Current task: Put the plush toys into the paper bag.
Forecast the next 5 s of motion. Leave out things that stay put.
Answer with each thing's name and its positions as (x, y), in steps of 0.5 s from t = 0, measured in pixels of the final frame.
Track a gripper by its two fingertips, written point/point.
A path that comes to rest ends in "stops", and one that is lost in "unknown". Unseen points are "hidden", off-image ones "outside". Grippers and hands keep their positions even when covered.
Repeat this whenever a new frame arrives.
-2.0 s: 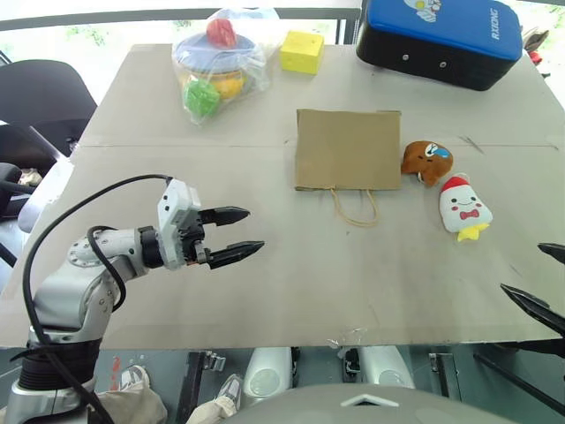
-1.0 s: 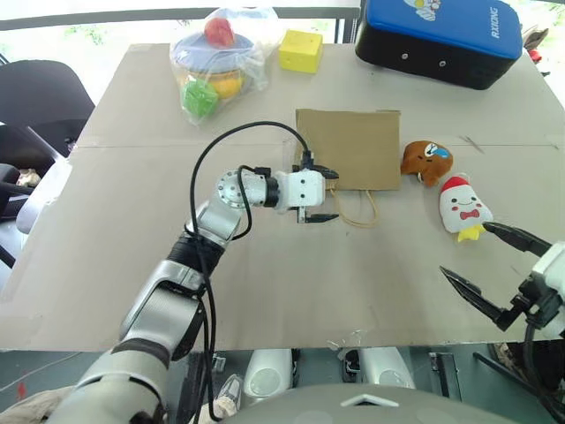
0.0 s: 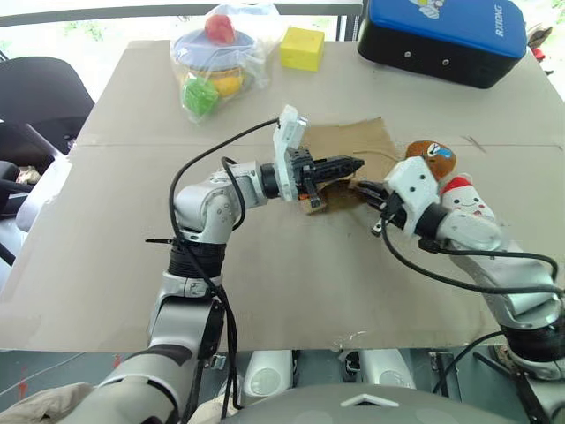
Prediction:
brown paper bag: (346, 163) (340, 165) (329, 176) (325, 173) (329, 169) (325, 168) (322, 167) (307, 175) (277, 198) (275, 215) (282, 192)
white plush with red cap: (464, 208) (464, 208) (464, 208) (464, 208) (464, 208) (437, 186) (411, 165) (344, 191) hidden hidden hidden
left gripper: (364, 161)/(364, 163) (342, 137)/(344, 141) (317, 117)/(320, 122) (320, 131)/(322, 134) (323, 134)/(326, 138) (323, 135)/(326, 138) (323, 135)/(326, 139) (325, 121)/(327, 125) (322, 148)/(324, 152) (305, 164)/(307, 167) (312, 126)/(313, 131)
right gripper: (358, 183)/(356, 187) (340, 186)/(329, 196) (324, 180)/(305, 198) (332, 178)/(316, 201) (471, 162)/(422, 187) (445, 164)/(415, 181) (420, 166)/(407, 174) (338, 185)/(331, 196) (303, 176)/(298, 192) (343, 184)/(323, 216) (433, 133)/(402, 159)

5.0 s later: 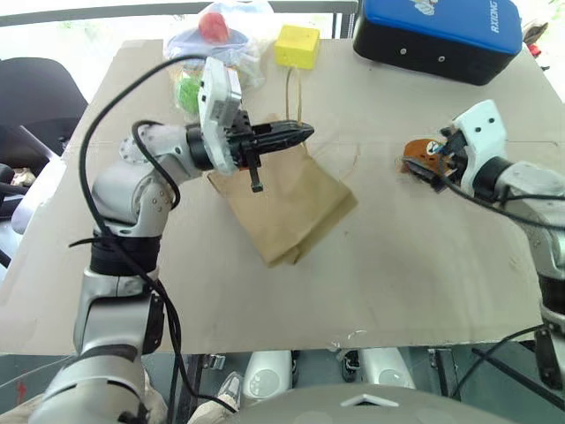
brown paper bag: (282, 192) (296, 188) (305, 194) (290, 201) (272, 203) (269, 212) (273, 214) (275, 213) (284, 199) (321, 167) (326, 181)
brown bear plush: (427, 162) (419, 159) (399, 110) (319, 175) hidden hidden hidden hidden hidden (330, 162) (340, 178)
left gripper: (312, 126)/(313, 131) (327, 128)/(330, 132) (329, 141)/(332, 145) (321, 142)/(324, 146) (316, 151)/(318, 155) (321, 158)/(324, 162) (313, 164)/(315, 168) (313, 161)/(314, 164) (303, 140)/(306, 144) (283, 106)/(286, 109) (299, 130)/(302, 133)
right gripper: (433, 133)/(402, 159) (419, 143)/(406, 158) (412, 102)/(403, 114) (319, 167)/(316, 179) (284, 178)/(284, 189) (289, 198)/(290, 231) (344, 191)/(329, 233) (377, 203)/(350, 217) (354, 184)/(350, 188) (369, 129)/(365, 137) (362, 163)/(358, 171)

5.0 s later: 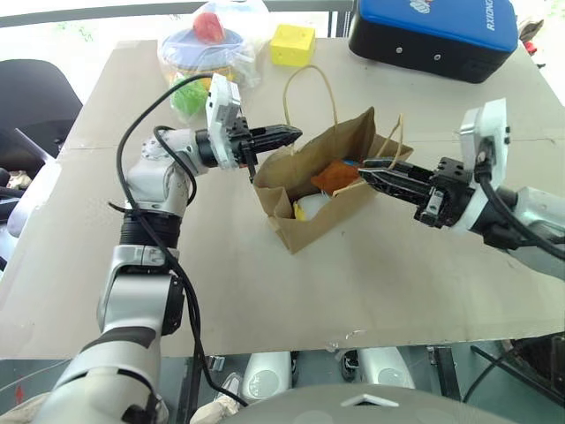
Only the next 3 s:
brown paper bag: (326, 181) (326, 181) (329, 181) (327, 178) (328, 175) (333, 175) (339, 175)
left gripper: (299, 130)/(302, 133) (260, 133)/(265, 157) (264, 179)/(268, 212) (268, 177)/(286, 210) (276, 177)/(305, 201) (286, 173)/(305, 193) (296, 169)/(305, 184)
right gripper: (362, 163)/(358, 171) (395, 159)/(373, 208) (358, 243)/(357, 250) (329, 224)/(328, 231) (305, 208)/(304, 214) (372, 204)/(357, 231) (439, 201)/(410, 248)

